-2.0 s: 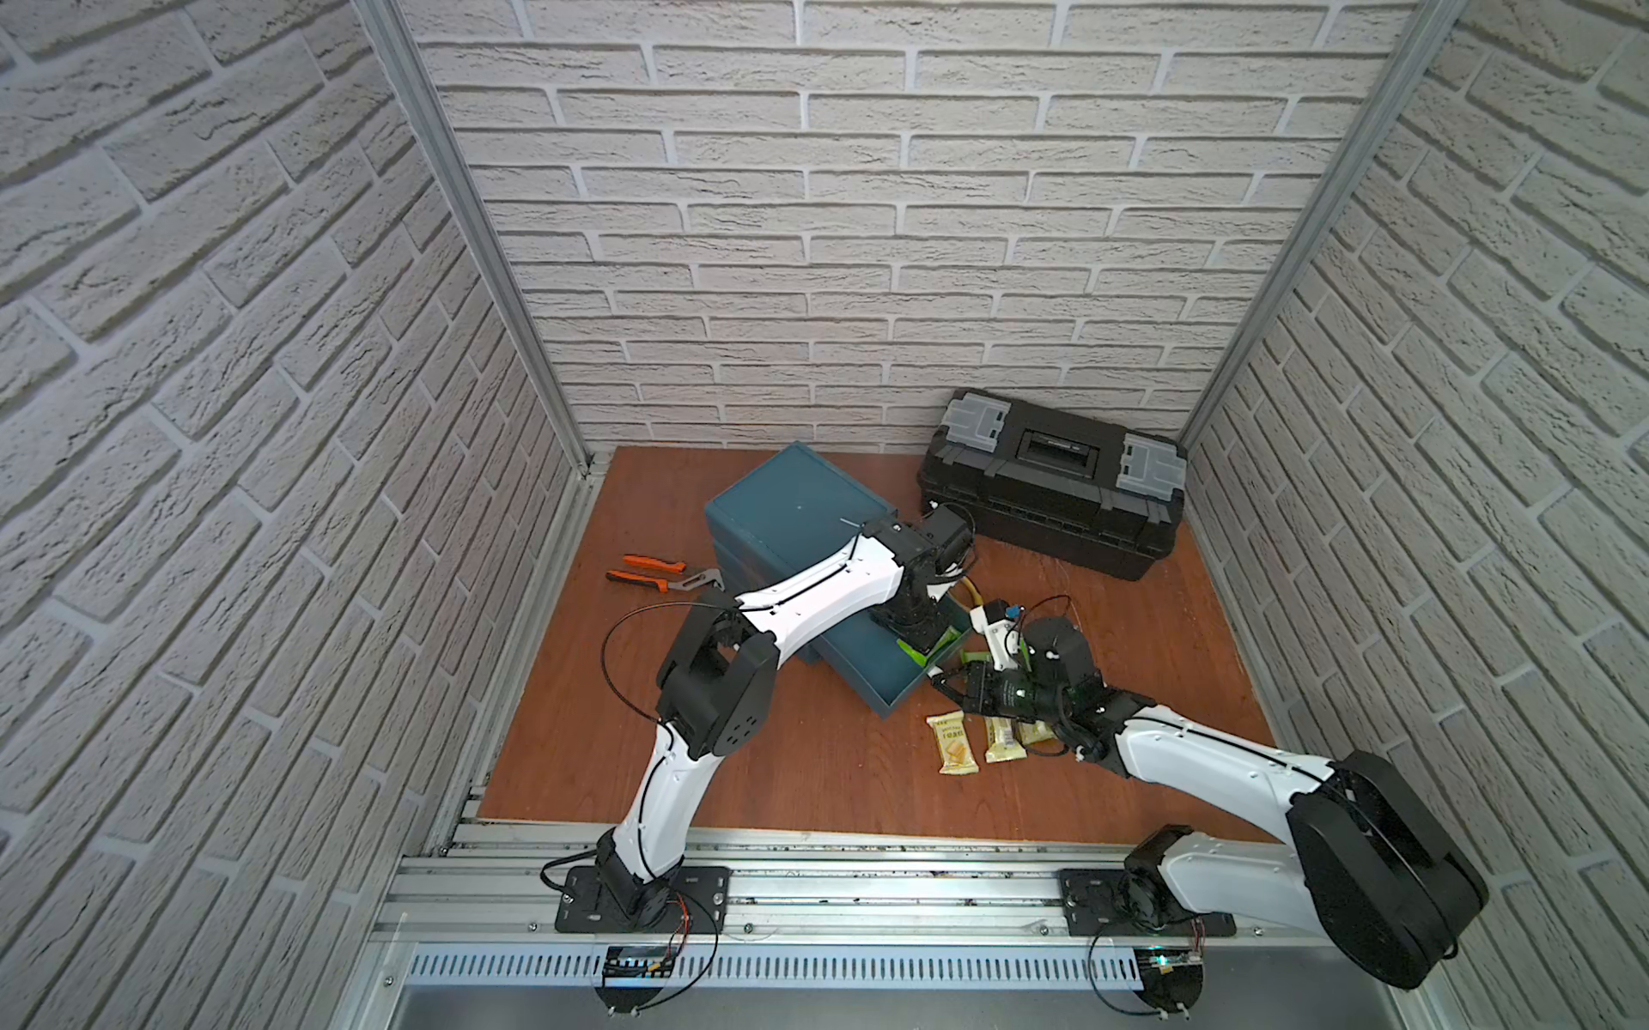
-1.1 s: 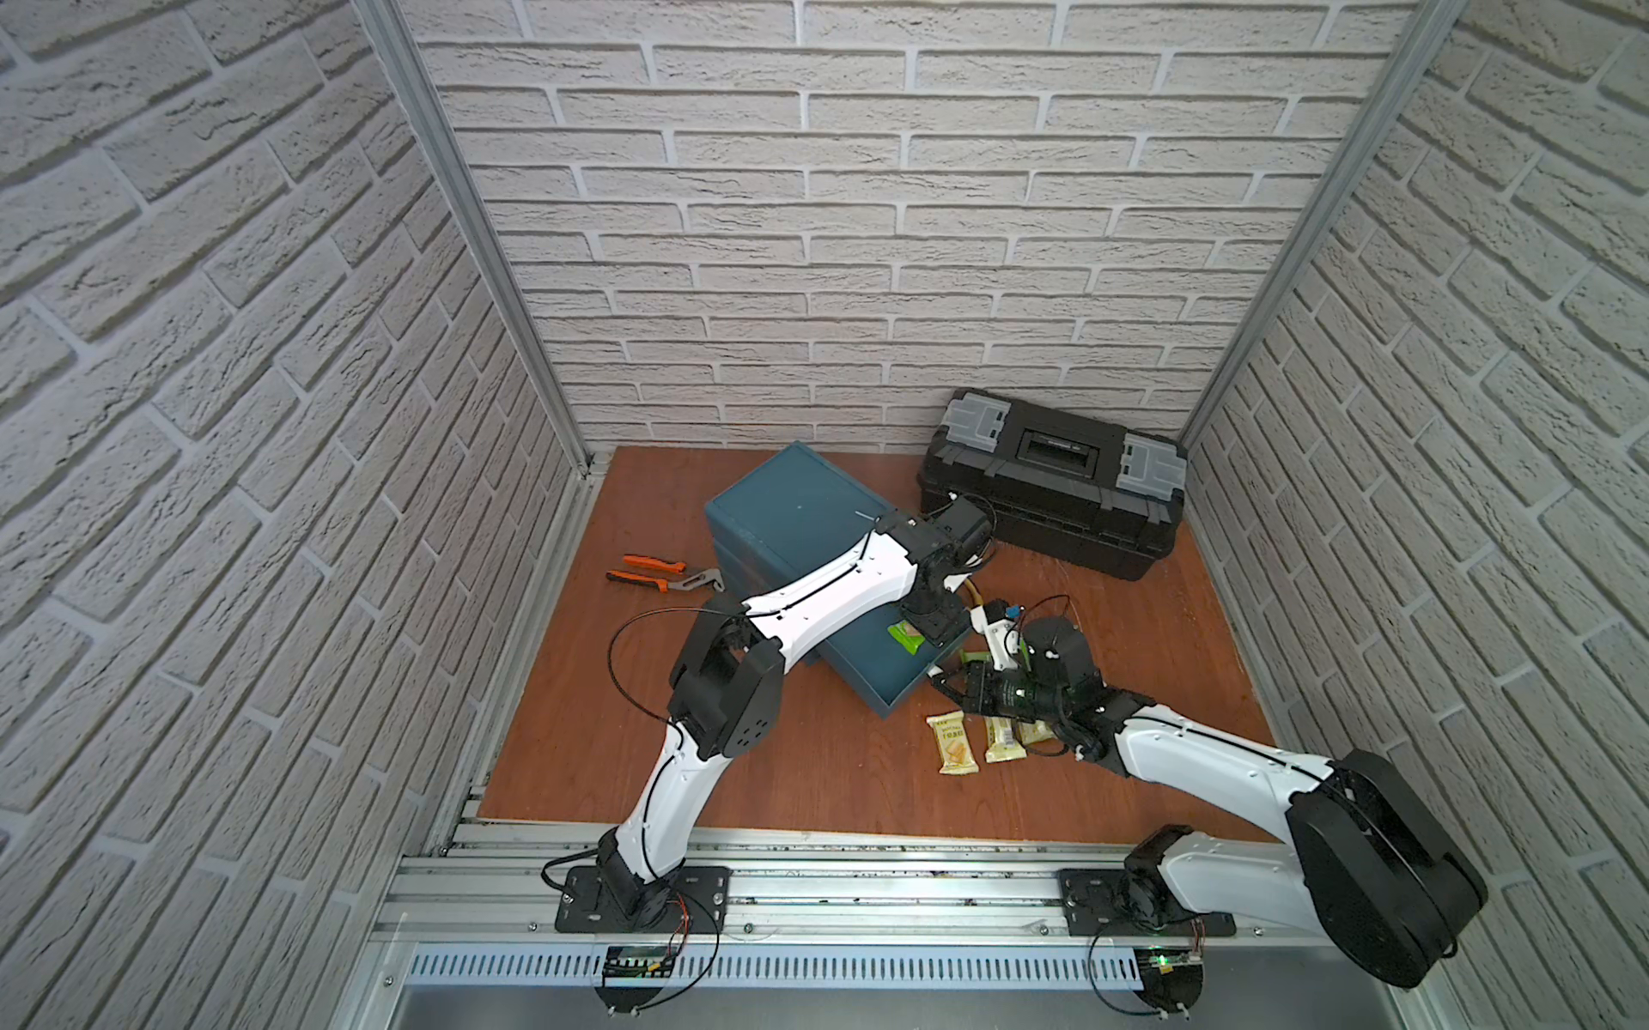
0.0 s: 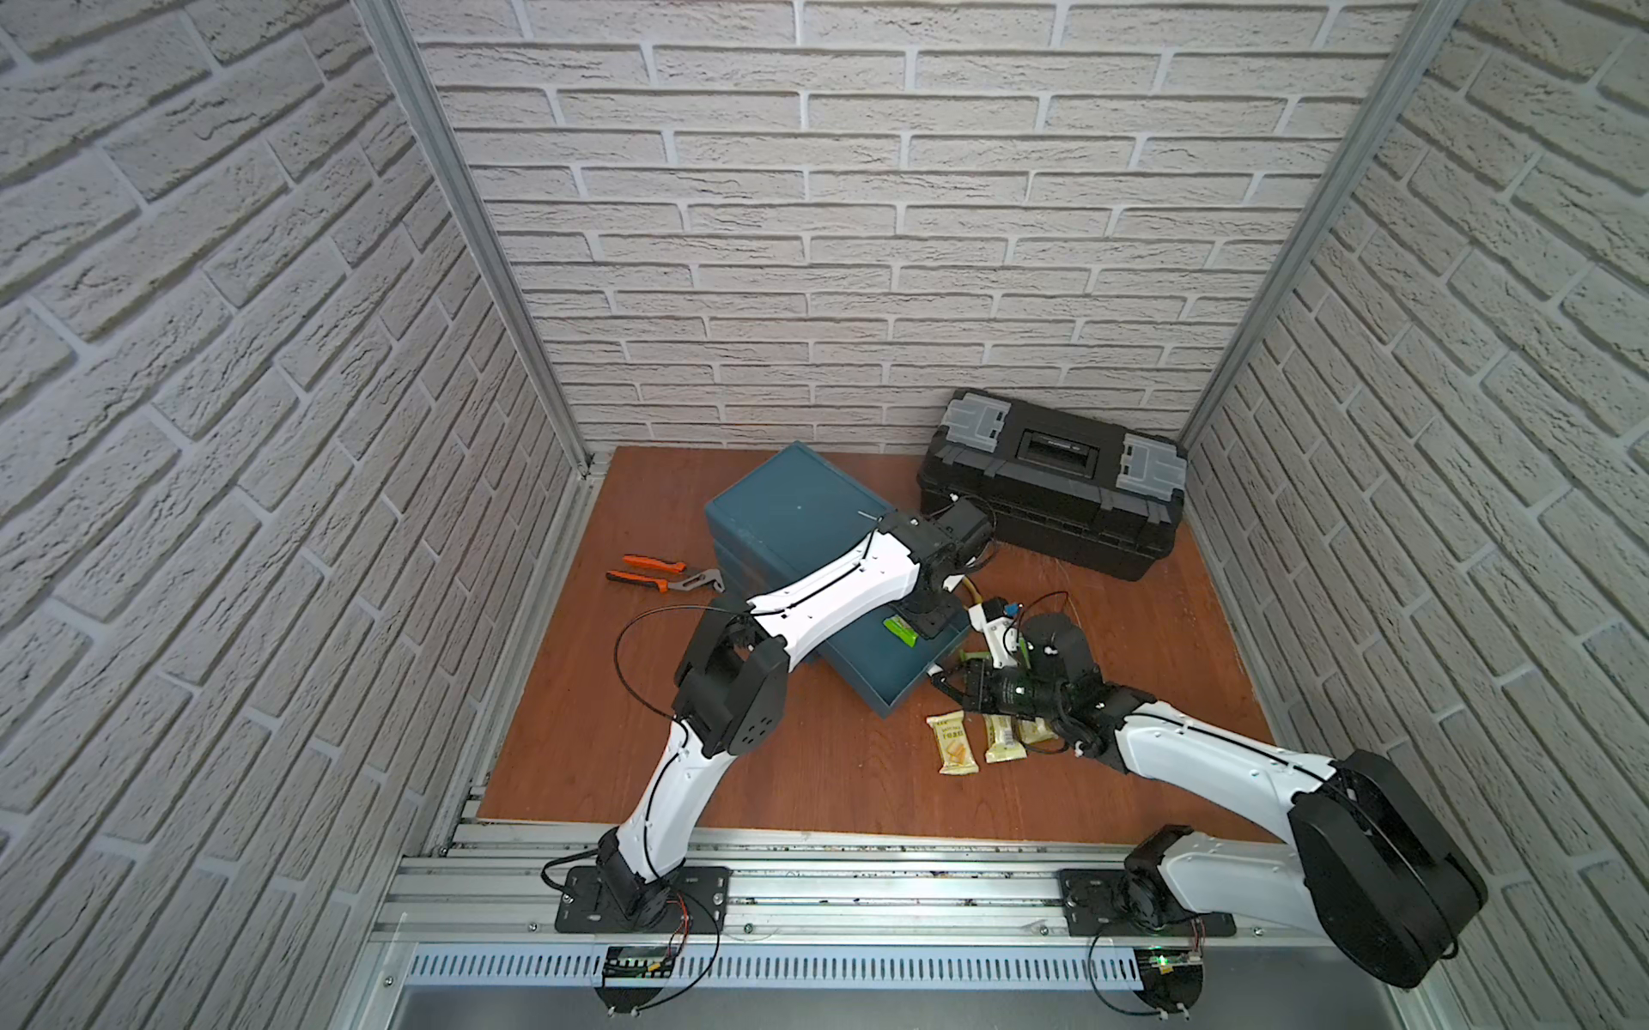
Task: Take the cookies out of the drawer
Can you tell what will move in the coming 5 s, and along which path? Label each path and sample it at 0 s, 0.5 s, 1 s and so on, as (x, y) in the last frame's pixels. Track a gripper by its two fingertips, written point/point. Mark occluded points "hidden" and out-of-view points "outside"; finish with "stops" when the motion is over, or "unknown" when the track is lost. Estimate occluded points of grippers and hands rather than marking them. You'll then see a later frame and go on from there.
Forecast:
green cookie packet: (904, 631) (859, 642) (819, 662) (787, 695) (755, 728) (742, 742) stops
teal drawer: (886, 636) (885, 633) (883, 630) (882, 628) (882, 626) (879, 623) (876, 613) (856, 595) (836, 586) stops
robot's left gripper: (913, 607)/(934, 625) (889, 596)/(913, 613) (793, 651)/(823, 661) (738, 730)/(768, 733) (731, 732)/(761, 733) (719, 707)/(769, 706) (700, 601)/(765, 577) (727, 582)/(783, 551) stops
robot's right gripper: (933, 681)/(934, 681) (932, 678)/(933, 679) (928, 675)/(929, 675) (926, 677)/(927, 677) (923, 671)/(925, 671) (921, 666)/(922, 667) (909, 645)/(911, 645) (882, 627)/(884, 627) (862, 604)/(864, 605) (853, 595)/(857, 597) (861, 601)/(883, 607)

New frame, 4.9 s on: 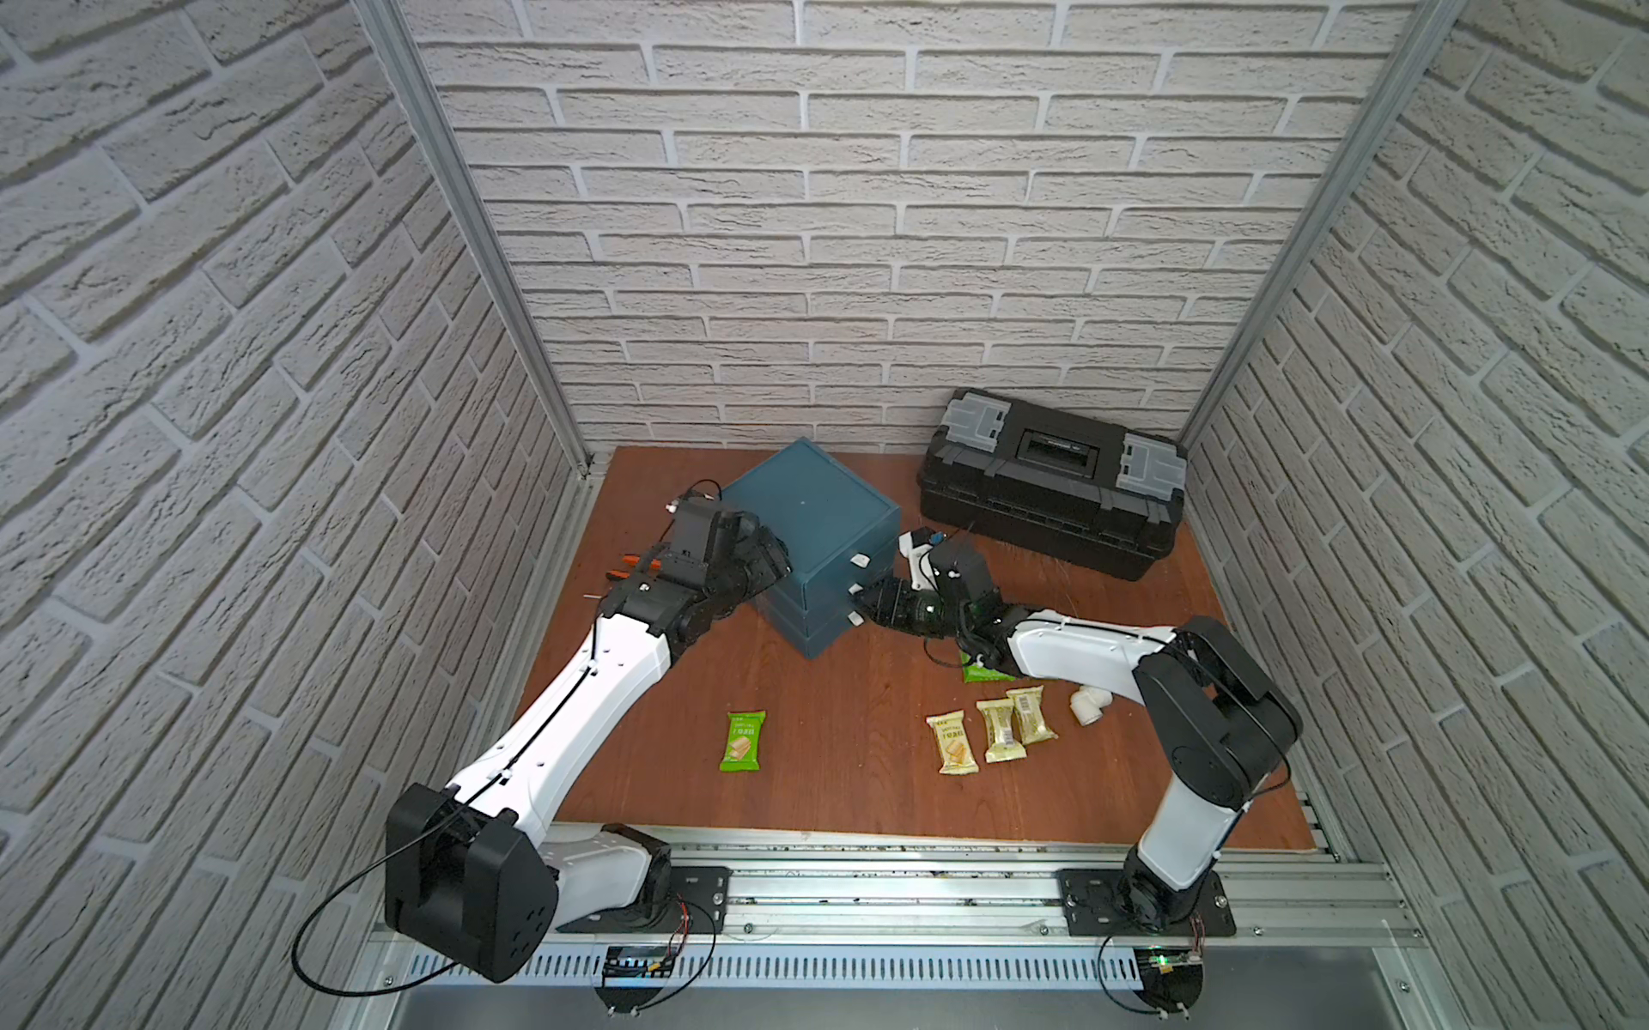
teal drawer: (830, 605) (830, 605) (830, 605) (838, 613) (845, 621) (855, 631) (868, 644) stops
black cookie packet: hidden hidden hidden hidden hidden (885, 607) (903, 626) stops
black cookie packet: hidden hidden hidden hidden hidden (871, 636) (891, 656) stops
black cookie packet: hidden hidden hidden hidden hidden (848, 655) (868, 678) stops
robot's right gripper: (855, 598)/(873, 604) (866, 622)/(887, 630) (845, 616)/(861, 623) (847, 624)/(848, 625) (866, 644)/(868, 645) (889, 672)/(891, 673) (908, 694)/(910, 694) (916, 704)/(928, 705) (930, 668)/(956, 659) (909, 643)/(931, 624) (902, 646)/(924, 626)

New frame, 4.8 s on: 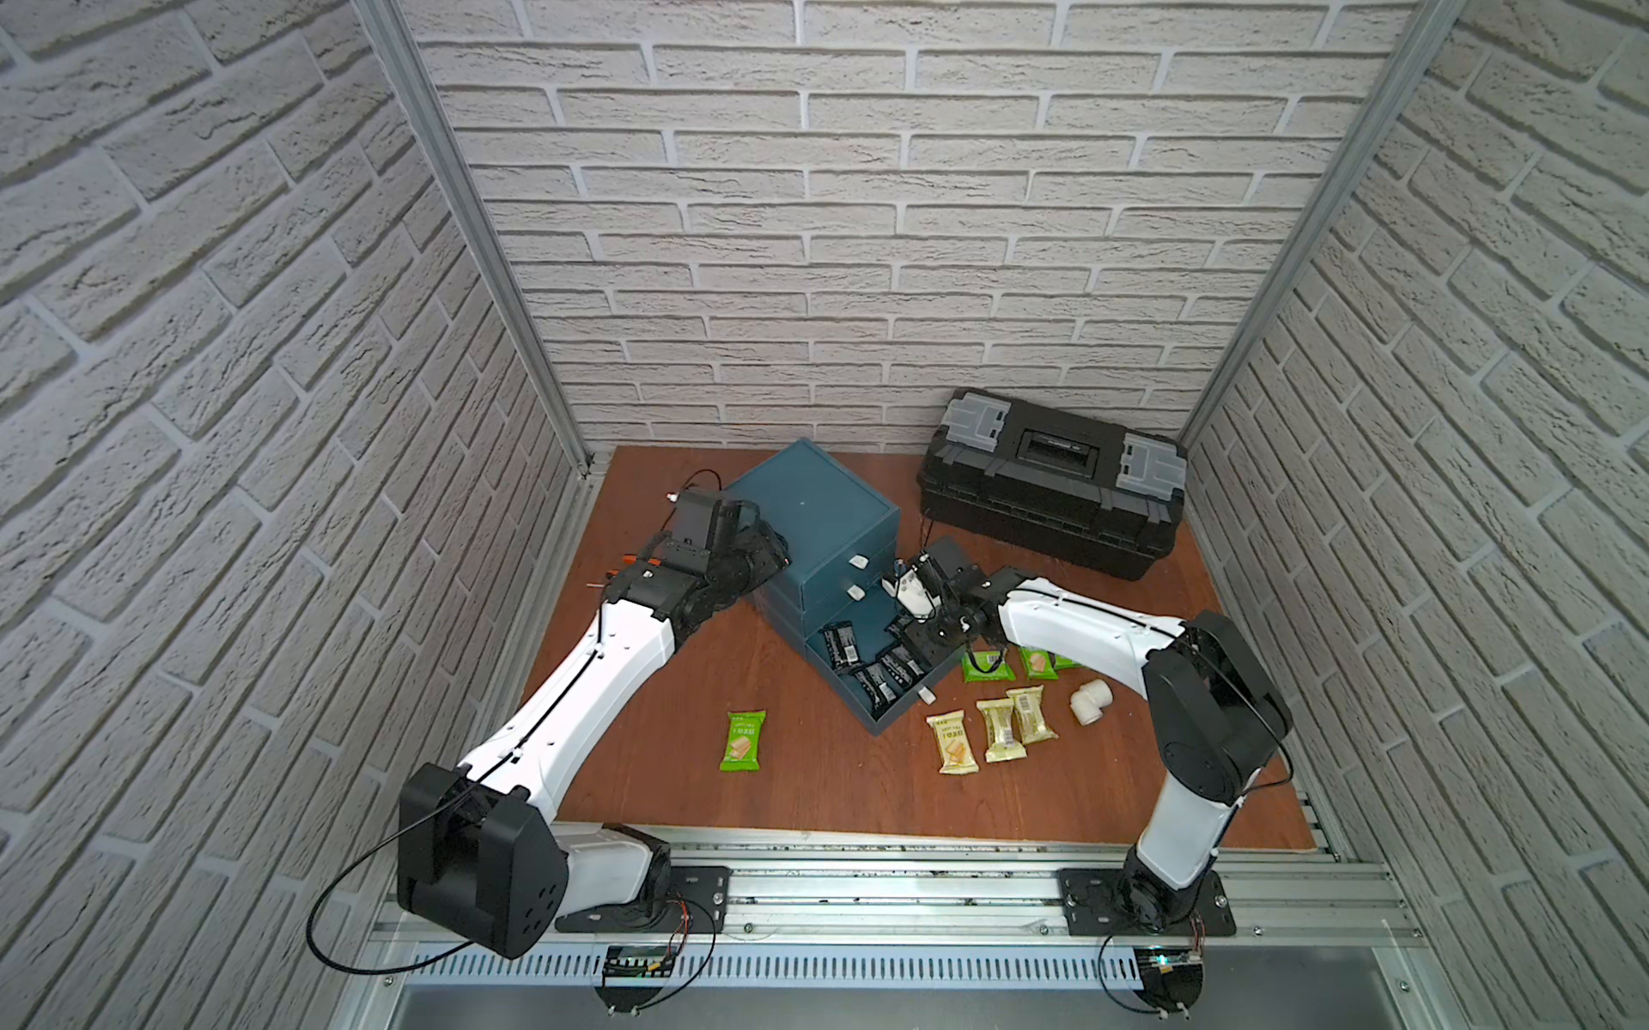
black cookie packet: (910, 633) (910, 633) (910, 633) (910, 633) (909, 633) (909, 632) (930, 637) (982, 691) (978, 771) (957, 787) (953, 791)
robot's right gripper: (908, 649)/(929, 629) (902, 643)/(923, 625) (905, 642)/(922, 627) (898, 643)/(916, 629) (895, 642)/(915, 627) (898, 637)/(912, 627) (913, 634)/(927, 625) (982, 690)/(997, 684) (968, 784)/(983, 778) (943, 798)/(963, 791) (938, 791)/(973, 778)

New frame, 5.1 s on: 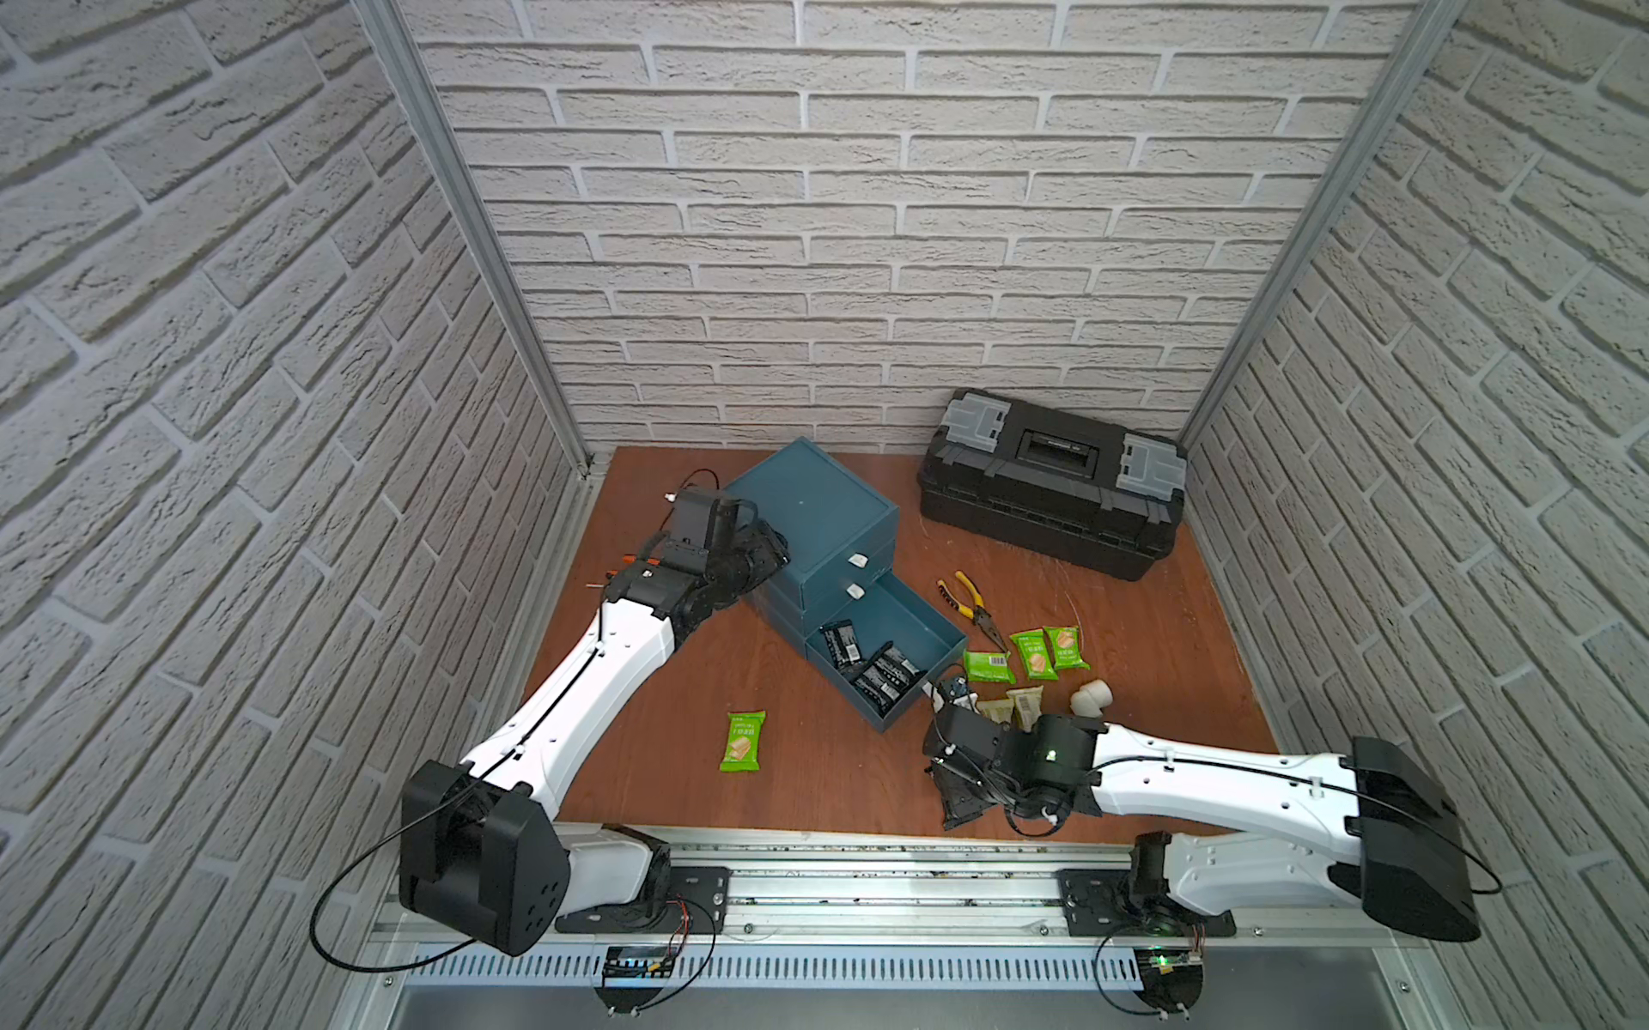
black cookie packet: (894, 669) (894, 669) (894, 669) (894, 669) (894, 667) (899, 659) (902, 646) (921, 660) (970, 726) (1005, 780) (1000, 783)
robot's right gripper: (937, 782)/(973, 768) (922, 709)/(952, 690) (894, 672)/(919, 653) (886, 668)/(909, 650) (887, 673)/(909, 655) (890, 669)/(908, 655) (894, 649)/(913, 638) (897, 625)/(916, 616) (969, 708)/(990, 701) (995, 779)/(1017, 774) (980, 782)/(1003, 778)

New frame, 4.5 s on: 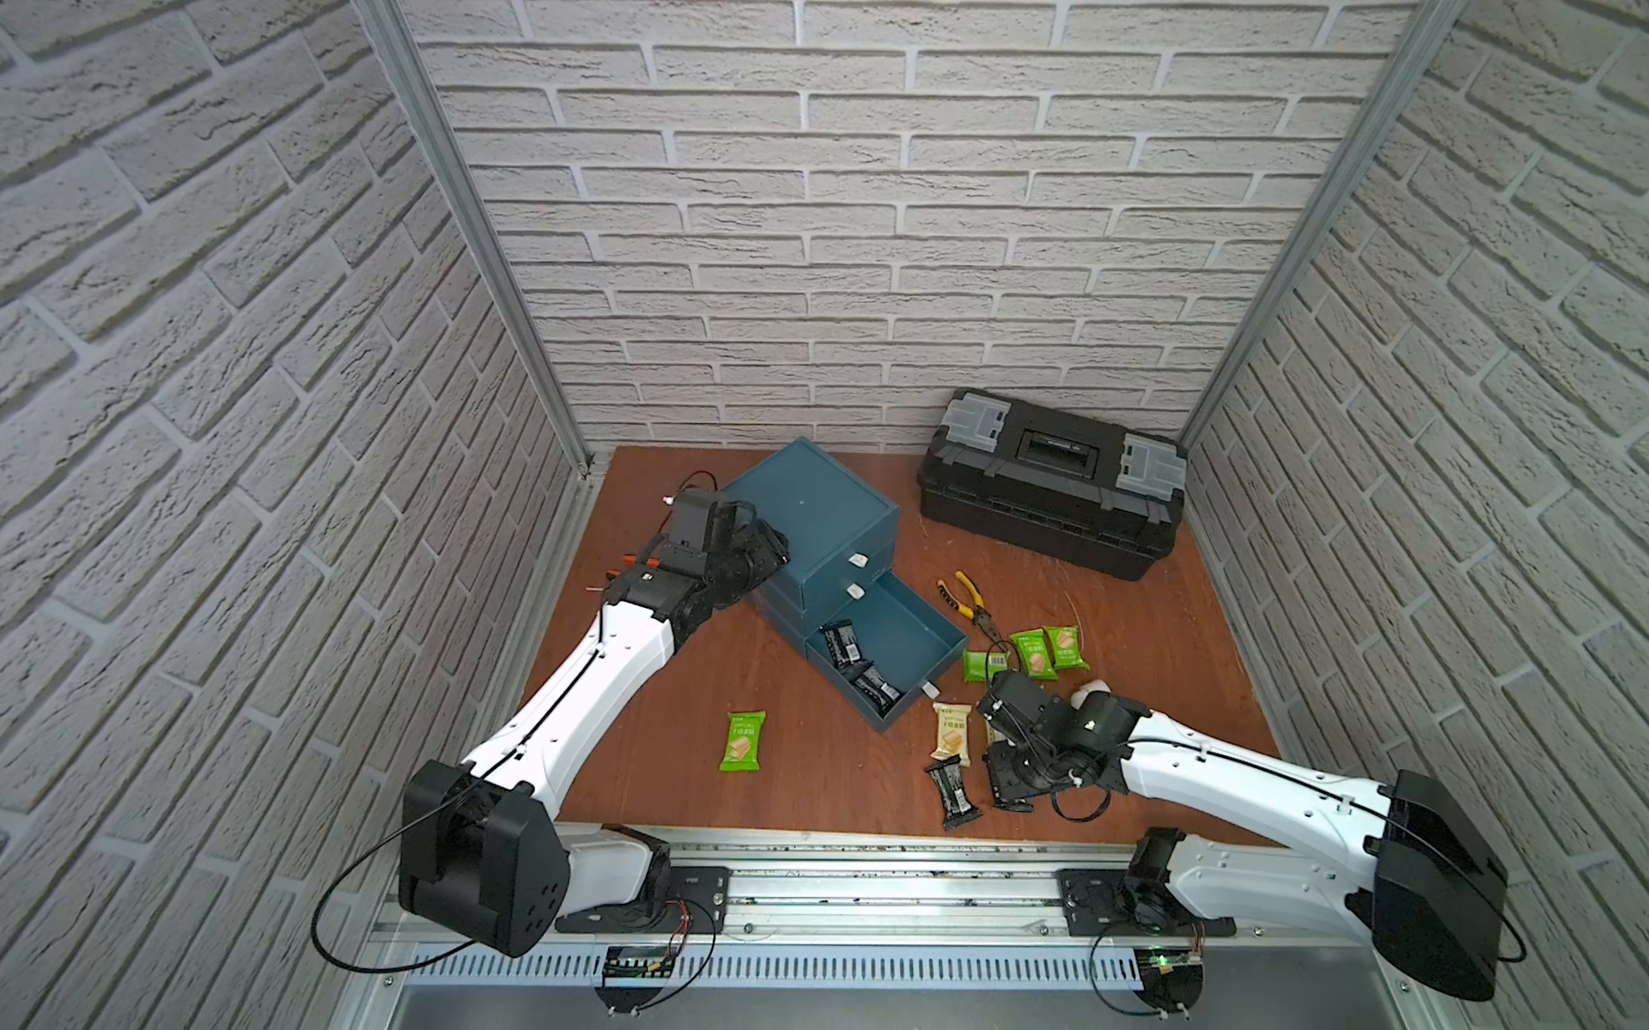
black cookie packet: (876, 688) (876, 688) (876, 688) (876, 688) (876, 688) (878, 686) (889, 675) (888, 675) (886, 675) (893, 660) (924, 663)
robot's right gripper: (995, 779)/(1017, 774) (980, 782)/(1003, 778) (980, 762)/(1015, 756) (895, 696)/(923, 679) (871, 688)/(894, 670) (866, 698)/(888, 679) (885, 680)/(907, 662) (881, 680)/(904, 665) (885, 680)/(899, 670) (885, 654)/(899, 646) (916, 648)/(931, 641)

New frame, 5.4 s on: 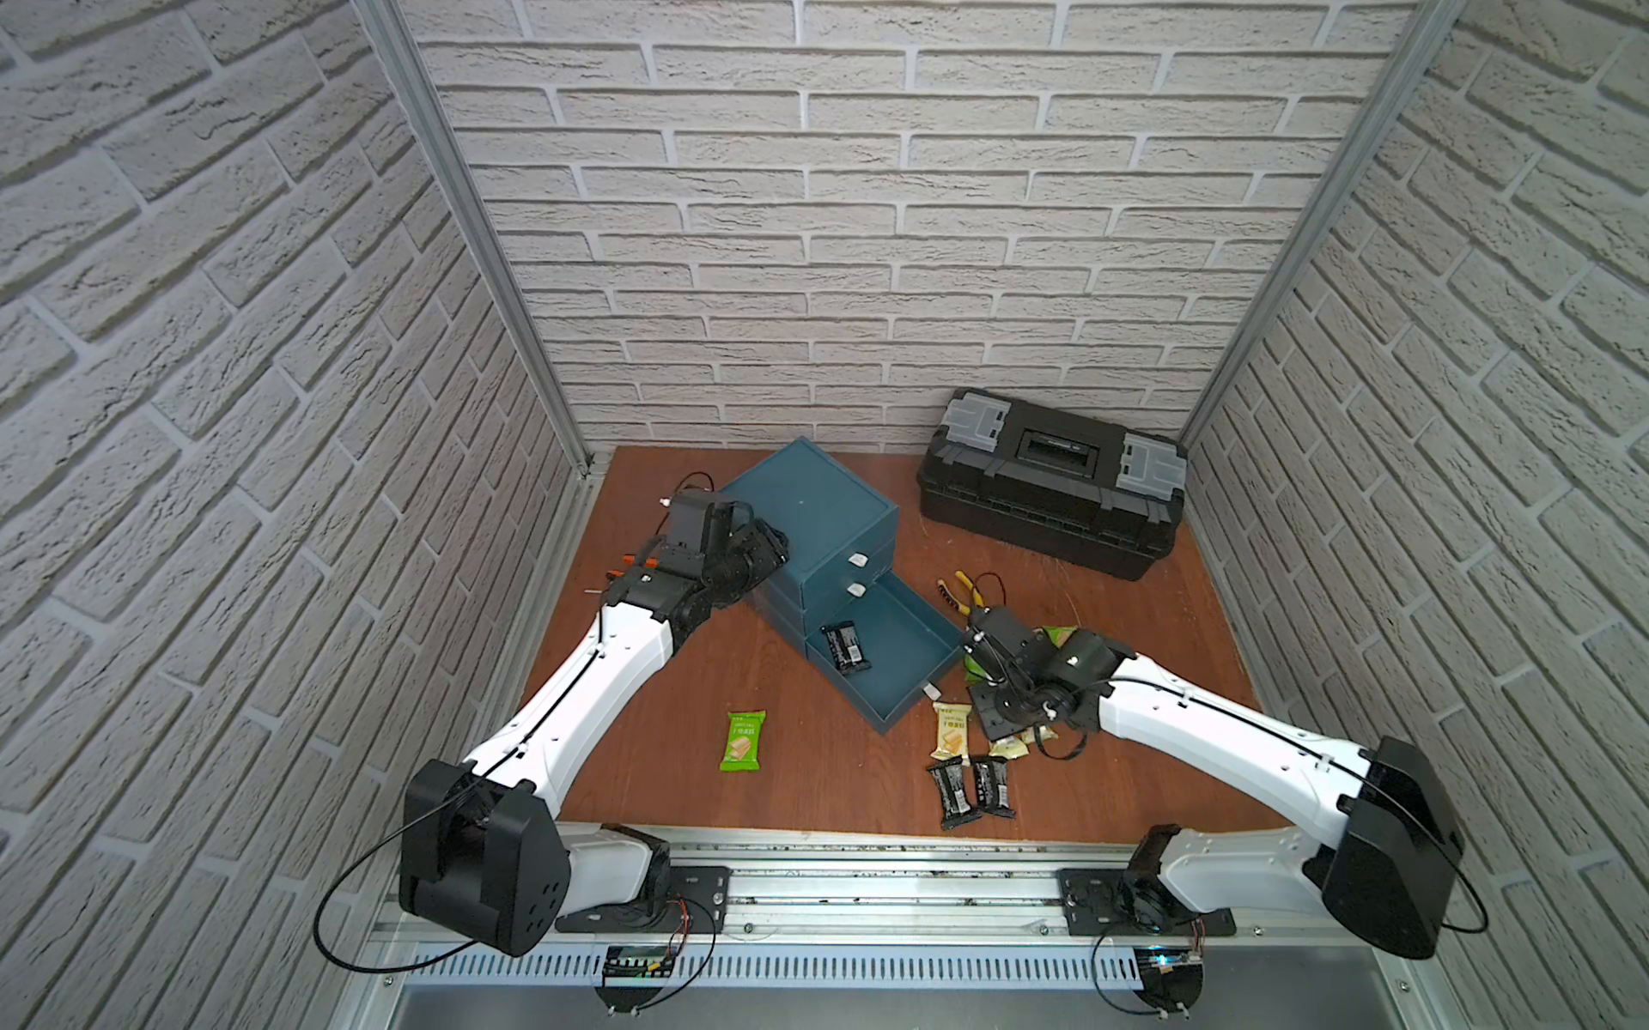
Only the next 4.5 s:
black cookie packet: (992, 711) (1036, 775) stops
black cookie packet: (842, 646) (842, 646) (842, 646) (842, 646) (842, 646) (842, 646) (842, 646) (853, 647) (869, 651) (875, 653)
robot's right gripper: (984, 710)/(1001, 705) (1028, 776)/(1045, 775) (1014, 785)/(1038, 784) (1010, 747)/(1044, 743) (904, 673)/(934, 664) (854, 655)/(883, 653) (841, 654)/(868, 654) (865, 652)/(885, 651) (869, 650)/(901, 640) (869, 661)/(900, 649)

